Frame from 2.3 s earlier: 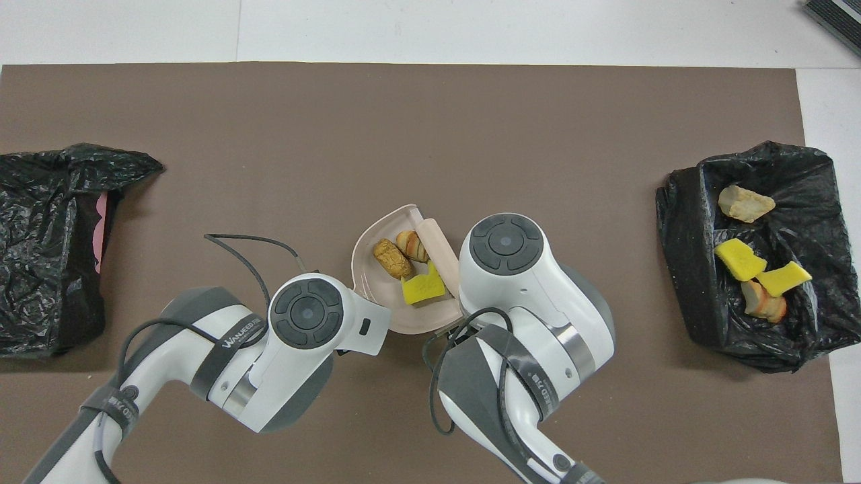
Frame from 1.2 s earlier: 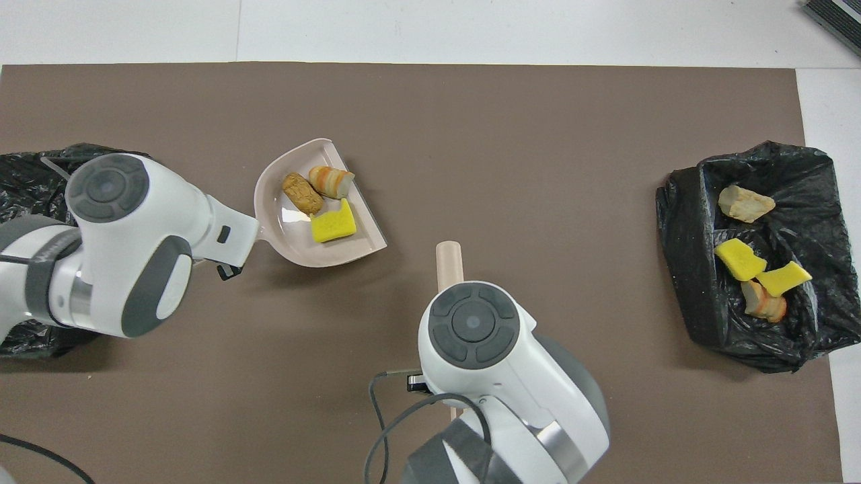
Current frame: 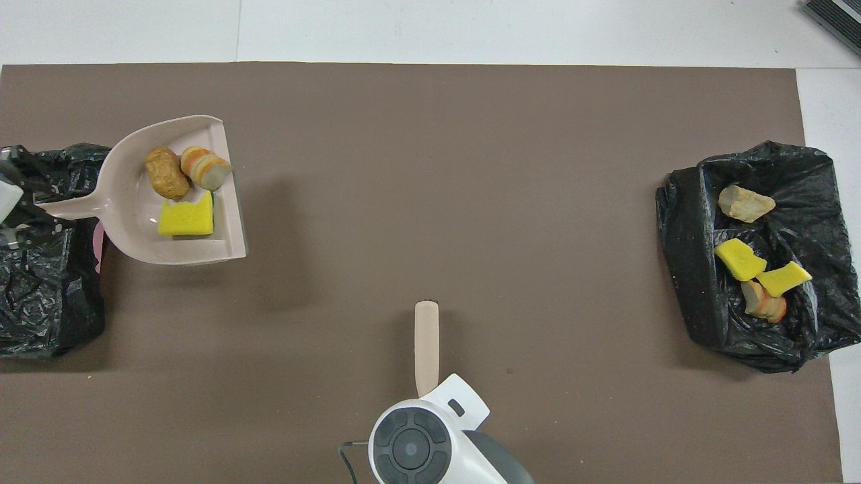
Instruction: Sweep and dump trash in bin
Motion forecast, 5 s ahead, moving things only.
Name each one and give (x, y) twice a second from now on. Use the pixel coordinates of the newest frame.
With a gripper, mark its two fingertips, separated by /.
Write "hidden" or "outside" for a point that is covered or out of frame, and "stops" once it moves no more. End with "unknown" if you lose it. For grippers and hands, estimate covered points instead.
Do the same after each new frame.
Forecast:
beige dustpan: (161, 192) (3, 239) hidden hidden hidden hidden hidden hidden (19, 238) (79, 229) (152, 220)
beige hand brush: (428, 387) (439, 410) stops
yellow sponge piece: (186, 216) (0, 253) hidden hidden hidden hidden hidden hidden hidden hidden hidden
orange striped bread piece: (206, 167) (12, 215) (16, 219) (20, 216) (22, 212) (22, 212) (22, 212) (22, 212) hidden (22, 212) hidden
robot's left gripper: outside outside outside outside outside outside outside outside outside outside (123, 288)/(105, 275)
robot's right gripper: (446, 462)/(431, 462) (449, 465)/(434, 465) (449, 465)/(434, 465) (449, 464)/(432, 464) (453, 428)/(421, 426) (522, 326)/(468, 314) (618, 259)/(557, 244) (702, 238)/(627, 225) (782, 248)/(701, 234) (805, 258)/(723, 242) (809, 259)/(727, 242)

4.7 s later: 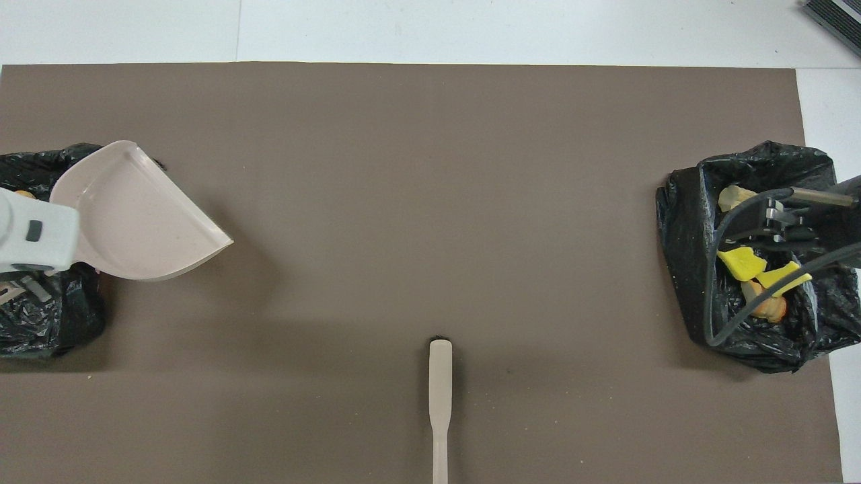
beige dustpan: (126, 222) (206, 215) (327, 207) (406, 210) (429, 219) stops
robot's left gripper: (42, 284)/(26, 268) (191, 290)/(171, 279) (316, 291)/(296, 286) (415, 263)/(398, 261) (438, 270)/(421, 270) (421, 241)/(369, 244) (338, 210)/(282, 212) (223, 192)/(163, 192) (137, 197)/(70, 197) (114, 212)/(43, 207) (102, 241)/(28, 234)
robot's right gripper: (808, 258)/(725, 242) (815, 259)/(732, 241) (833, 259)/(750, 239) (820, 251)/(738, 242) stops

